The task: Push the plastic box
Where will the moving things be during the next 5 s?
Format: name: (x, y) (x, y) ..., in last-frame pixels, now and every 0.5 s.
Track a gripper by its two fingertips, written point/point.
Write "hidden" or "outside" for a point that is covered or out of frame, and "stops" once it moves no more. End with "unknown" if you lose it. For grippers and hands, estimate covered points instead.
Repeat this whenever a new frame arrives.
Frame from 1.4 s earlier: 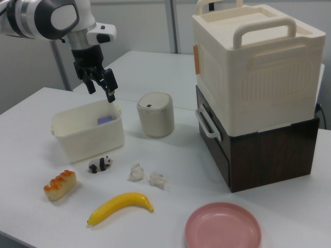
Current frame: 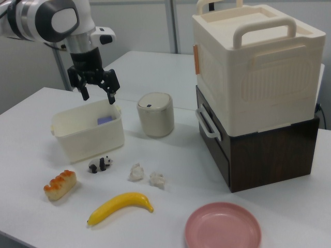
white plastic box: (88, 130) (88, 130) (88, 130) (88, 130) (88, 130) (88, 130) (88, 130) (87, 128) (85, 126) (83, 124) (81, 123)
purple block: (105, 124) (105, 124) (105, 124) (105, 124) (105, 124) (105, 124) (105, 123) (102, 121) (101, 120) (99, 119) (98, 118)
gripper: (113, 103)/(90, 99) (110, 119)/(81, 122) (109, 138)/(83, 143) (119, 141)/(94, 149) (122, 135)/(98, 144) (116, 135)/(94, 145) (114, 126)/(93, 137) (113, 124)/(94, 136) (109, 116)/(90, 129) (102, 115)/(83, 128) (108, 105)/(89, 119)

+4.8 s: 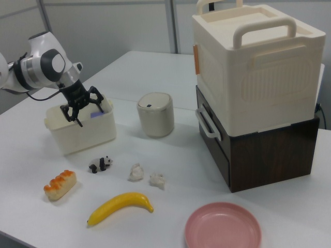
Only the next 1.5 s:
gripper: (103, 113)/(84, 126) (107, 85)/(86, 99) (107, 92)/(86, 92) (109, 97)/(92, 91)

